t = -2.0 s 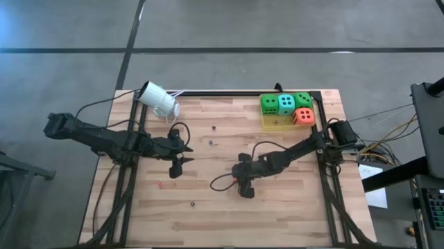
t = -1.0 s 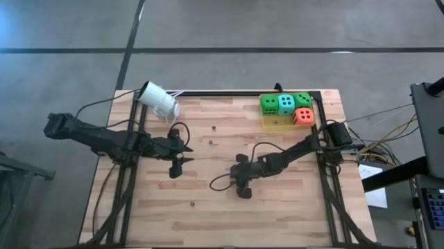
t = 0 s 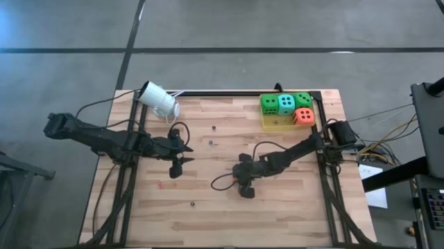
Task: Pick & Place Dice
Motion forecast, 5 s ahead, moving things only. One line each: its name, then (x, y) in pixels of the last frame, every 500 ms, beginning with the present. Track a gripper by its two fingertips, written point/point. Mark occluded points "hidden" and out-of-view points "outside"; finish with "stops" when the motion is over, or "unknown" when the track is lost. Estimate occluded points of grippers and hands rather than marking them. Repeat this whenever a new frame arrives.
robot's left gripper: (193, 151)/(194, 159) (193, 151)/(194, 159) (193, 151)/(194, 159) (194, 151)/(194, 159) (194, 151)/(194, 159) (194, 151)/(194, 159) (194, 151)/(194, 159) (194, 151)/(194, 159) (194, 151)/(194, 159) (194, 149)/(195, 156) (198, 144)/(200, 149)
robot's right gripper: (233, 182)/(233, 178) (233, 181)/(233, 179) (236, 173)/(236, 171) (255, 136)/(256, 134) (268, 120)/(269, 119) (268, 119)/(272, 117) (267, 120)/(273, 116) (268, 123)/(274, 119) (267, 119)/(273, 115) (257, 140)/(260, 134) (252, 156)/(254, 148)

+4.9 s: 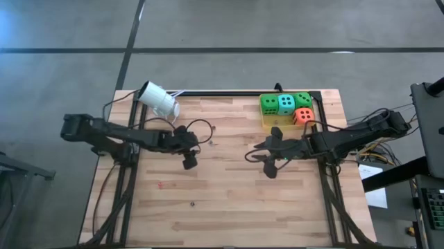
robot's left gripper: (196, 145)/(198, 151) (205, 141)/(207, 147) (208, 138)/(210, 144) (206, 135)/(208, 140) (206, 135)/(209, 140) (209, 145)/(211, 149) (213, 156)/(214, 161) (218, 157)/(220, 162) (223, 158)/(224, 163) (218, 158)/(219, 163) (215, 158)/(214, 163)

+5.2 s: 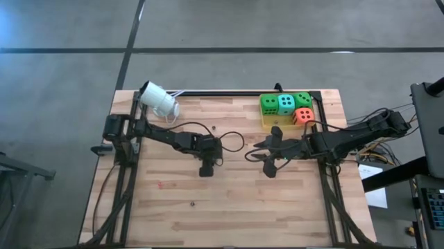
robot's left gripper: (215, 158)/(215, 163) (215, 159)/(214, 162) (215, 159)/(215, 162) (215, 158)/(216, 163) (217, 157)/(217, 164) (215, 158)/(215, 164) (217, 159)/(216, 163) (216, 160)/(216, 162) (226, 159)/(226, 161) (239, 157)/(239, 159) (246, 160)/(246, 162)
robot's right gripper: (252, 155)/(254, 147) (252, 155)/(254, 147) (252, 155)/(254, 147) (252, 155)/(254, 147) (252, 155)/(254, 147) (252, 155)/(254, 147) (252, 155)/(254, 147) (252, 155)/(254, 147) (255, 160)/(254, 151) (261, 169)/(260, 160) (263, 169)/(262, 160)

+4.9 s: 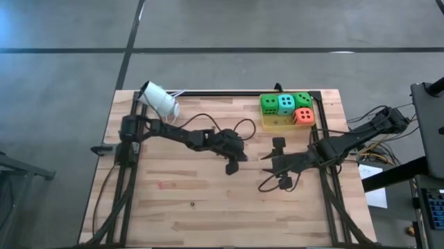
small gray die: hidden hidden (245, 162) (244, 162) (245, 167) (248, 175) (245, 195) (244, 209) stops
robot's left gripper: (246, 159)/(246, 160) (246, 160)/(246, 163) (246, 159)/(246, 166) (245, 157)/(246, 167) (247, 163)/(246, 172) (251, 165)/(250, 173) (249, 165)/(248, 173) (237, 163)/(234, 172) (225, 159)/(222, 168) (213, 163)/(209, 173) (209, 164)/(206, 175)
robot's right gripper: (263, 169)/(261, 160) (263, 169)/(261, 160) (262, 169)/(261, 160) (262, 169)/(261, 160) (259, 171)/(258, 163) (254, 173)/(252, 166) (254, 172)/(252, 165) (256, 180)/(254, 172) (261, 197)/(257, 188) (259, 210)/(256, 201) (254, 213)/(251, 204)

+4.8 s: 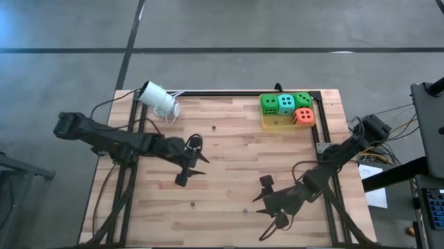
robot's right gripper: (256, 211)/(253, 202) (251, 215)/(250, 206) (247, 209)/(251, 201) (242, 209)/(246, 202) (243, 209)/(247, 202) (243, 210)/(247, 202) (243, 212)/(246, 205) (242, 214)/(246, 207) (243, 213)/(246, 207) (244, 211)/(245, 209) (243, 202)/(243, 201)

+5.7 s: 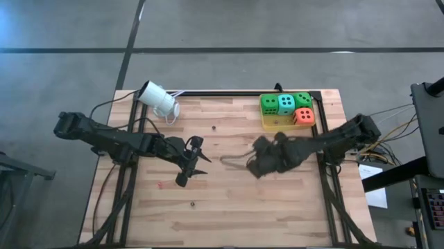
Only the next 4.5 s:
robot's left gripper: (211, 163)/(207, 173) (212, 159)/(209, 169) (212, 159)/(209, 169) (212, 159)/(209, 169) (212, 154)/(210, 164) (203, 131)/(206, 139) (198, 124)/(203, 131) (204, 118)/(210, 122) (210, 121)/(216, 125) (212, 125)/(217, 129)
robot's right gripper: (258, 151)/(259, 149) (278, 125)/(280, 124) (278, 118)/(280, 117) (277, 118)/(283, 116) (275, 116)/(282, 114) (271, 121)/(277, 117) (263, 134)/(268, 128) (261, 140)/(266, 133) stops

